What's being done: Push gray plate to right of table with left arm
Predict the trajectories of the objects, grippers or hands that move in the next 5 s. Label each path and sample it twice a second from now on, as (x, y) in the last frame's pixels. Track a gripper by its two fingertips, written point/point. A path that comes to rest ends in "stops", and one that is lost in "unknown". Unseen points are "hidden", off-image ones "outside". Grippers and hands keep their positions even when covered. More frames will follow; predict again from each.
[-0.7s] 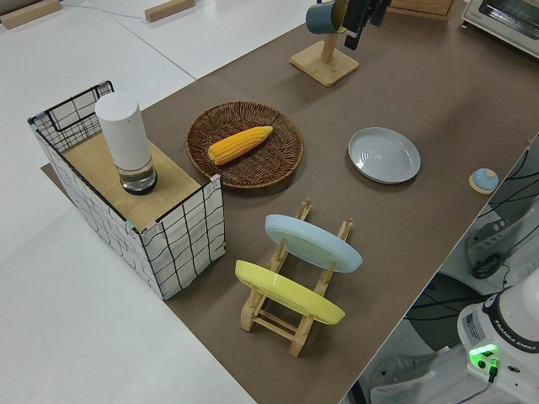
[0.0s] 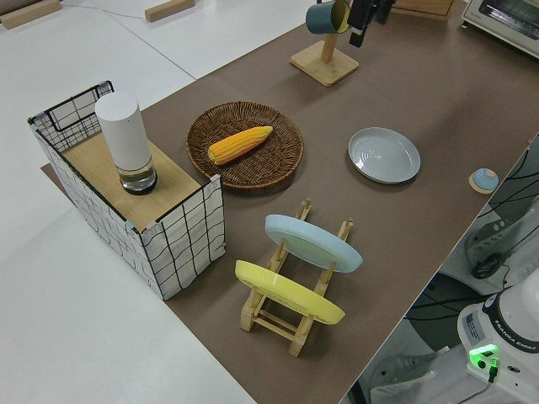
gray plate: (384, 156) (384, 156) (384, 156) (384, 156) (384, 156) (384, 156) (384, 155) (385, 153) (385, 151) (399, 141) (417, 129)
black robot gripper: (355, 45)/(381, 23) (354, 78)/(379, 55) (353, 111)/(377, 88) (354, 140)/(376, 117) (357, 156)/(379, 132) (361, 172)/(383, 148) (365, 178)/(383, 157) (368, 175)/(381, 160) (371, 172)/(379, 163) (387, 162)/(393, 155) (405, 149)/(410, 143)

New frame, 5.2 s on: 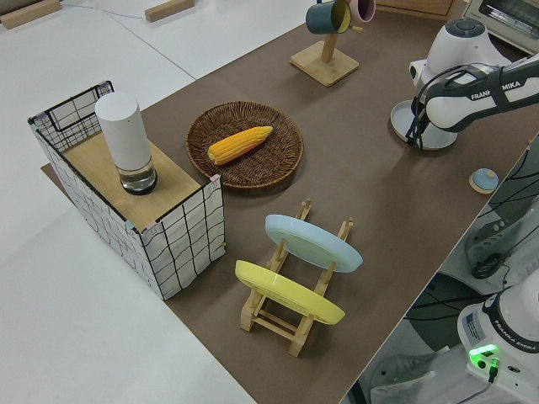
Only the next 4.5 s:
gray plate: (424, 125) (439, 110) (447, 102) (451, 96) stops
black robot gripper: (412, 145)/(417, 139) (430, 129)/(435, 124) (438, 120)/(443, 115) (442, 114)/(448, 109) (441, 113)/(450, 103) (438, 113)/(451, 97) (432, 110)/(449, 89) (408, 90)/(428, 69) (384, 69)/(407, 48) (365, 53)/(390, 32)

